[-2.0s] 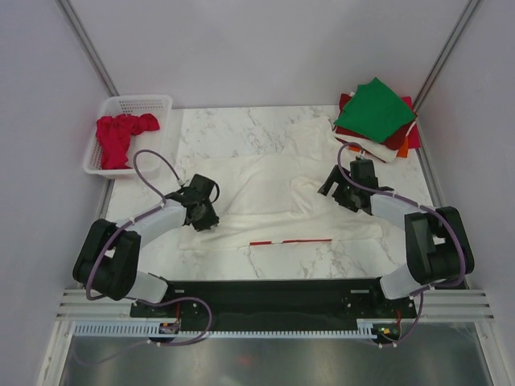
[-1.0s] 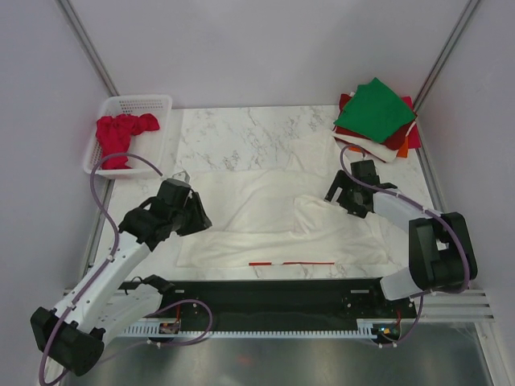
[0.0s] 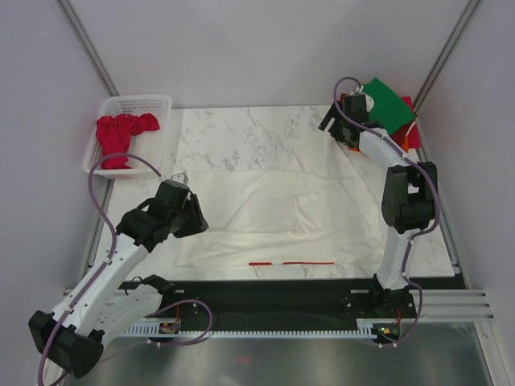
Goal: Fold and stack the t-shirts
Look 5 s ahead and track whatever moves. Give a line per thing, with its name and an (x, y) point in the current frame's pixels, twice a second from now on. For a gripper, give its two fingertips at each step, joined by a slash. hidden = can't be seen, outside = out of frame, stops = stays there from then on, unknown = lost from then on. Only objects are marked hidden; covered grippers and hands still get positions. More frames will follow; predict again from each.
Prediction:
white t-shirt with red Coca-Cola print: (282, 213) (282, 213) (282, 213) (282, 213) (282, 213) (282, 213) (281, 212) (277, 200) (274, 199) (270, 209) (267, 213)
robot's left gripper: (196, 228)/(207, 225) (196, 228)/(207, 225) (196, 228)/(207, 225) (195, 223)/(204, 221) (190, 180)/(203, 175) (186, 174)/(198, 169) (194, 173)/(194, 173) (192, 153)/(192, 153) (187, 158)/(187, 158) (177, 184)/(177, 184) (176, 197)/(176, 197)
robot's right gripper: (322, 128)/(341, 139) (301, 131)/(319, 135) (307, 136)/(319, 138) (309, 136)/(309, 136) (307, 148)/(307, 148) (303, 151)/(303, 151) (304, 153)/(304, 153) (307, 109)/(307, 109) (310, 126)/(310, 126) (318, 166)/(318, 166) (324, 204)/(324, 204)

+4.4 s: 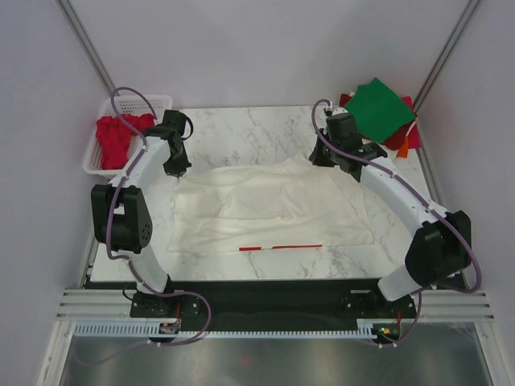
white t-shirt with red Coca-Cola print: (271, 207) (268, 212) (264, 217) (262, 221) (262, 214) (252, 209) (253, 211) (253, 211) (253, 207) (253, 184) (257, 176)
robot's left gripper: (179, 176)/(179, 176) (175, 194)/(175, 194) (172, 209)/(174, 209) (160, 205)/(176, 202) (183, 219)/(195, 219) (233, 259)/(247, 261) (243, 256)/(257, 256) (217, 255)/(229, 254) (194, 243)/(209, 242) (190, 241)/(205, 240) (196, 239)/(210, 238)
robot's right gripper: (313, 157)/(313, 157) (324, 192)/(324, 192) (327, 215)/(335, 216) (316, 216)/(341, 222) (298, 201)/(322, 206) (254, 129)/(273, 135) (281, 121)/(303, 124) (257, 162)/(270, 166) (229, 159)/(242, 164) (241, 133)/(255, 139) (248, 127)/(263, 131)

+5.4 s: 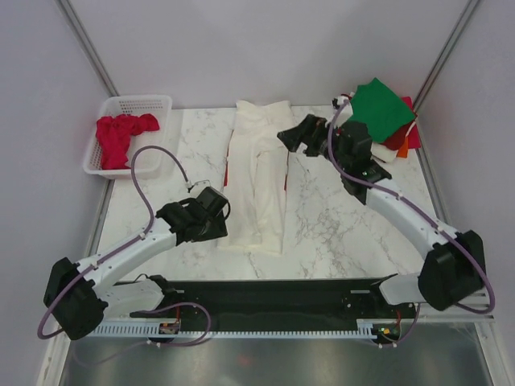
white t-shirt with red Coca-Cola print: (257, 176) (257, 176) (258, 179) (261, 182) (262, 187) (262, 192) (262, 193) (261, 192) (260, 179) (260, 170) (258, 169)
robot's left gripper: (207, 235)/(223, 231) (216, 238)/(231, 235) (218, 239)/(224, 238) (229, 243)/(229, 243) (234, 261)/(234, 261) (233, 261)/(233, 261) (232, 264)/(232, 264) (232, 262)/(232, 262) (230, 233)/(230, 233) (229, 193)/(229, 193) (233, 177)/(233, 177)
robot's right gripper: (279, 135)/(299, 137) (282, 231)/(302, 234) (270, 238)/(282, 239) (284, 241)/(284, 241) (299, 250)/(299, 250) (299, 252)/(299, 252) (298, 254)/(298, 254) (295, 241)/(295, 241) (288, 209)/(288, 209) (288, 186)/(288, 186) (286, 179)/(289, 179)

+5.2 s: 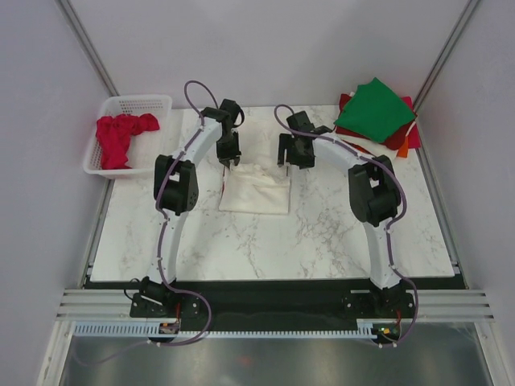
white t-shirt with red Coca-Cola print: (257, 166) (257, 166) (257, 166) (257, 166) (257, 166) (258, 166) (259, 165) (263, 171) (266, 190) stops
robot's left gripper: (231, 167)/(237, 167) (217, 170)/(218, 170) (236, 198)/(236, 198) (235, 203)/(235, 203) (221, 193)/(231, 191) (214, 208)/(224, 207) (218, 210)/(225, 208) (224, 215)/(224, 215) (228, 226)/(228, 226) (231, 194)/(231, 194) (232, 152)/(234, 151)
robot's right gripper: (282, 164)/(301, 166) (292, 164)/(299, 165) (272, 195)/(272, 195) (275, 159)/(276, 159) (281, 159)/(304, 160) (279, 204)/(297, 207) (276, 208)/(287, 211) (286, 220)/(286, 220) (294, 238)/(294, 238) (304, 196)/(304, 196) (293, 163)/(312, 167)

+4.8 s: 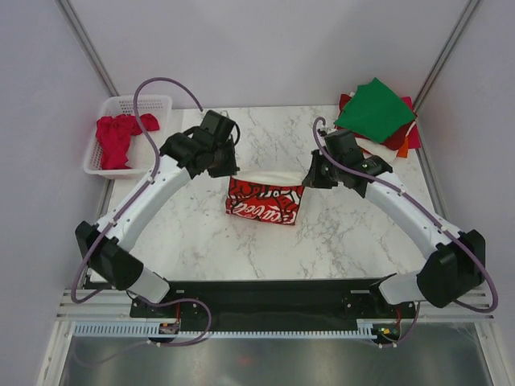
white t-shirt with red Coca-Cola print: (266, 197) (263, 188) (262, 186) (262, 187) (262, 187) (262, 187) (260, 188) (257, 191) (276, 165) (318, 107) (359, 98)
robot's left gripper: (234, 172)/(234, 172) (223, 148)/(234, 143) (231, 162)/(238, 161) (234, 199)/(237, 198) (231, 194)/(238, 193) (203, 209)/(212, 208) (189, 212)/(199, 211) (182, 211)/(193, 211) (176, 214)/(186, 213) stops
robot's right gripper: (305, 183)/(305, 183) (308, 135)/(329, 143) (267, 175)/(270, 176) (283, 212)/(283, 212) (277, 183)/(299, 185) (292, 173)/(312, 178) (287, 173)/(295, 176) (284, 179)/(284, 179) (290, 139)/(290, 139) (313, 90)/(313, 90) (404, 107)/(405, 109)

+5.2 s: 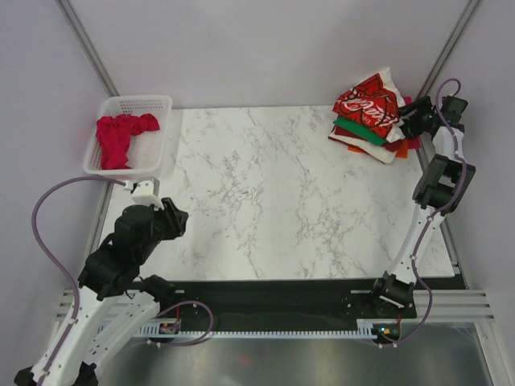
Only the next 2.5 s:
robot's left gripper: (176, 214)/(187, 213) (176, 214)/(187, 213) (174, 214)/(186, 212) (173, 213)/(184, 212) (163, 198)/(181, 194) (132, 109)/(152, 100)
robot's right gripper: (392, 112)/(397, 128) (420, 112)/(432, 134) (335, 124)/(359, 131) (321, 176)/(345, 176) (338, 170)/(365, 175) (343, 170)/(370, 176)

